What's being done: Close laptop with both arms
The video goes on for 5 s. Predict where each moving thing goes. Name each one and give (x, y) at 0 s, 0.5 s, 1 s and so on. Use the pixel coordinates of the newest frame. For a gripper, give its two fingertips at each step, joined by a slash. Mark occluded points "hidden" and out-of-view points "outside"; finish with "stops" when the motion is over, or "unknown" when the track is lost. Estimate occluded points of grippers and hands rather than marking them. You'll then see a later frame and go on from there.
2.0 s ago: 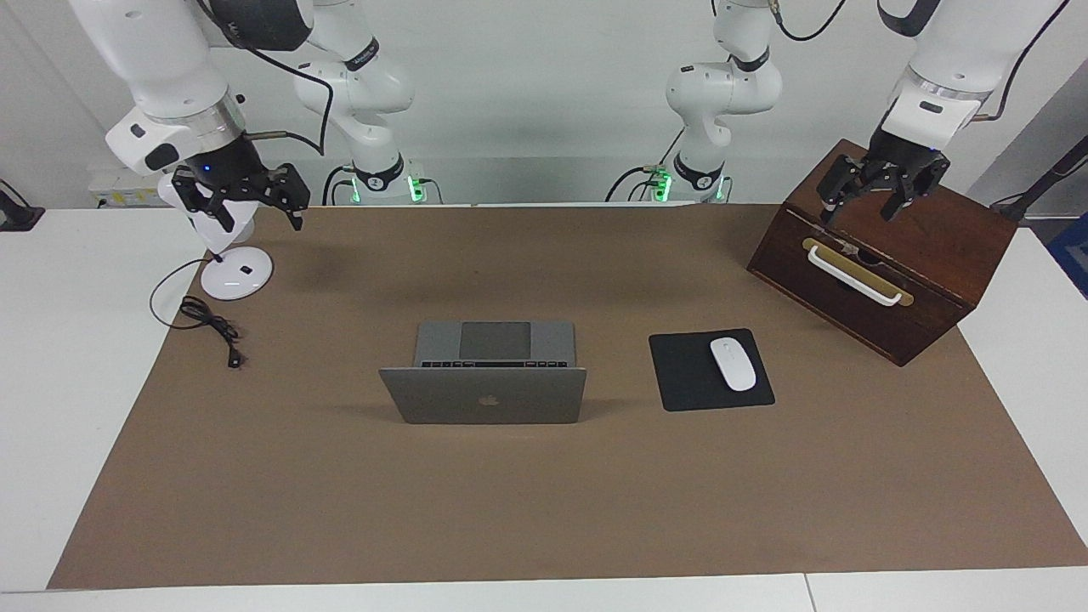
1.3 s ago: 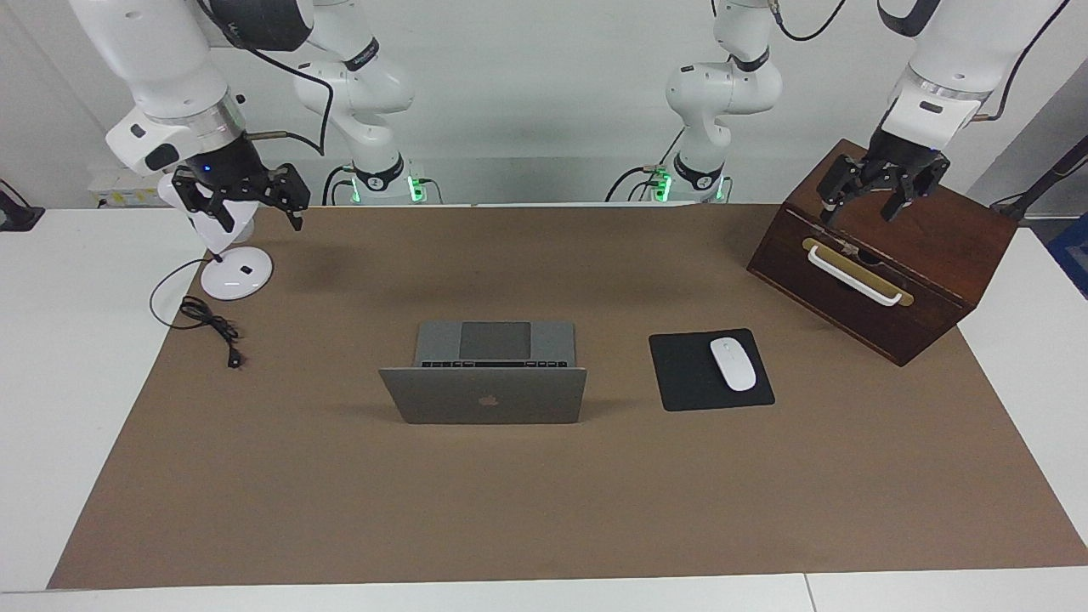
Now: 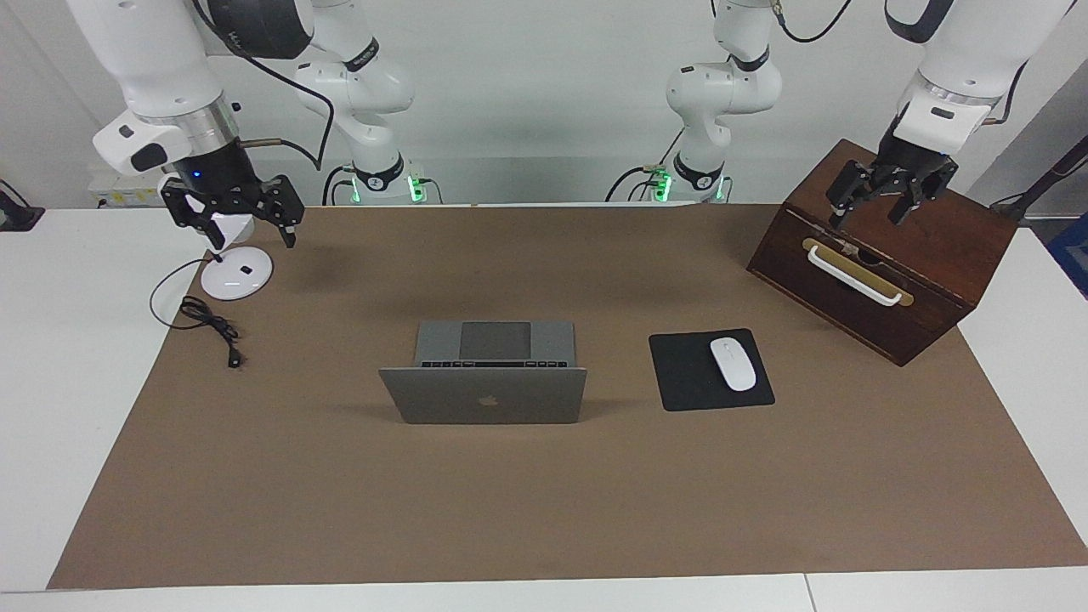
robot's left gripper: (839, 224)/(894, 218) (837, 224)/(892, 219) (829, 225)/(884, 221) (838, 230)/(885, 226) (862, 236)/(862, 236) (834, 257)/(835, 257) (742, 275)/(742, 275) (668, 289)/(669, 289) (610, 309)/(610, 309) (591, 321)/(591, 321) (584, 339)/(585, 339)
robot's right gripper: (223, 245)/(288, 244) (221, 249)/(287, 248) (216, 282)/(284, 280) (226, 360)/(294, 355) (258, 416)/(326, 408) (306, 421)/(330, 418) (328, 419)/(329, 419) (403, 406)/(404, 406) (438, 404)/(439, 404) stops

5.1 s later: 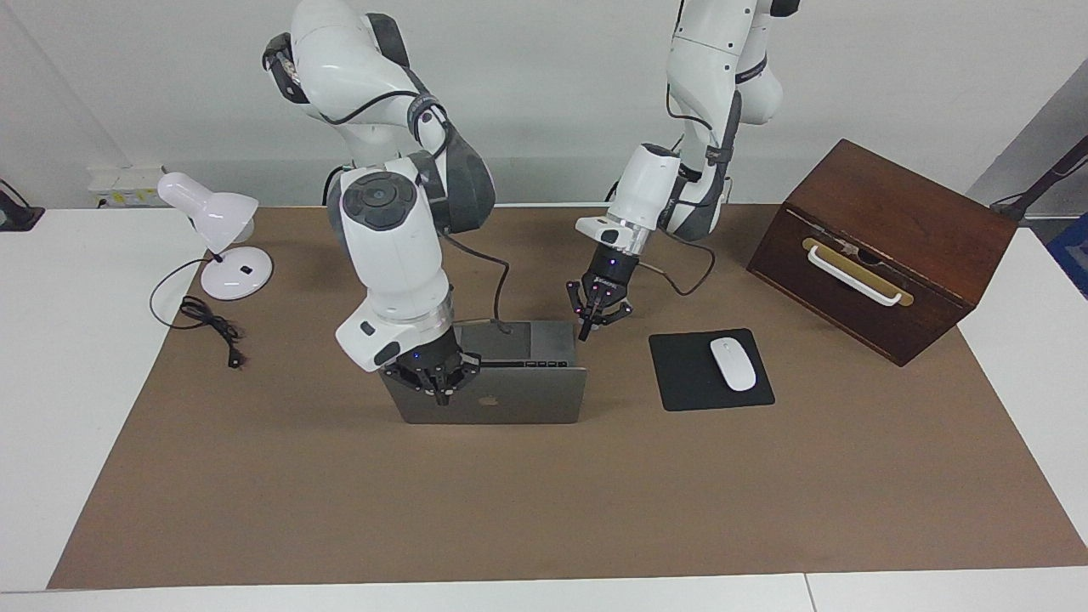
robot's right gripper: (442, 400)/(442, 400) (442, 384)/(443, 384) (444, 374)/(445, 374) (444, 370)/(445, 370) (440, 360)/(441, 360) (442, 336)/(443, 336) (440, 329)/(441, 329) (440, 327)/(441, 328) (439, 325)/(440, 325) (438, 319)/(438, 319) (437, 316)/(437, 316)

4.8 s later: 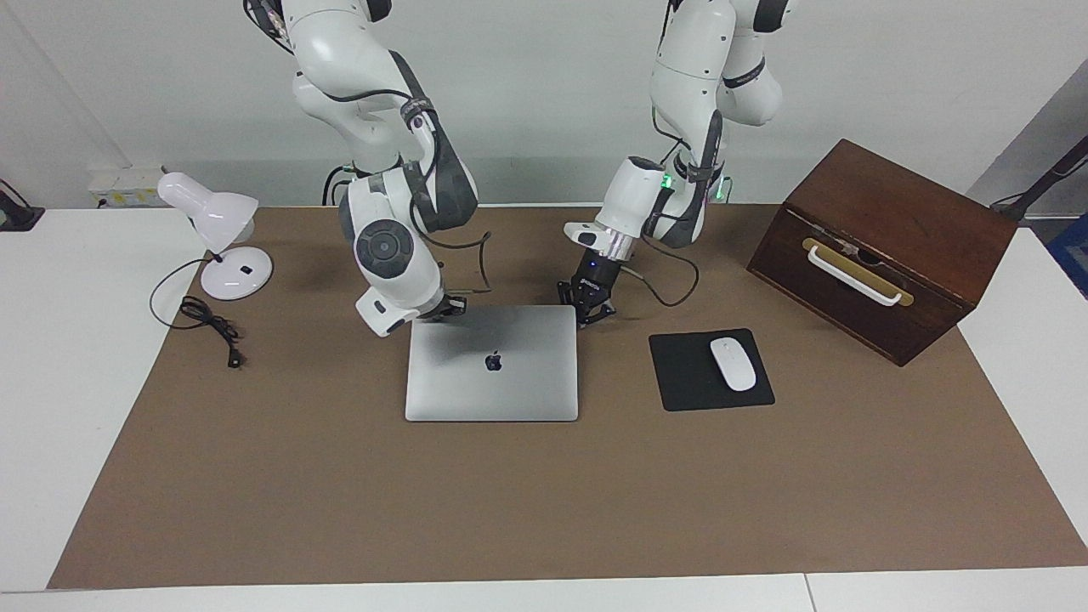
robot's left gripper: (569, 338)/(569, 338) (569, 338)/(569, 338) (569, 338)/(569, 338) (569, 338)/(569, 338) (569, 338)/(569, 338) (569, 338)/(569, 338) (570, 337)/(570, 337) (590, 322)/(591, 322) (637, 290)/(639, 291) (694, 267)/(737, 278) (814, 222)/(871, 226)
robot's right gripper: (437, 317)/(437, 317) (436, 314)/(437, 314) (437, 318)/(437, 318) (437, 318)/(437, 318) (433, 315)/(433, 315) (413, 319)/(414, 319) (361, 337)/(386, 336) (293, 322)/(354, 321) (270, 263)/(333, 263) (272, 239)/(334, 239) (262, 240)/(326, 241)

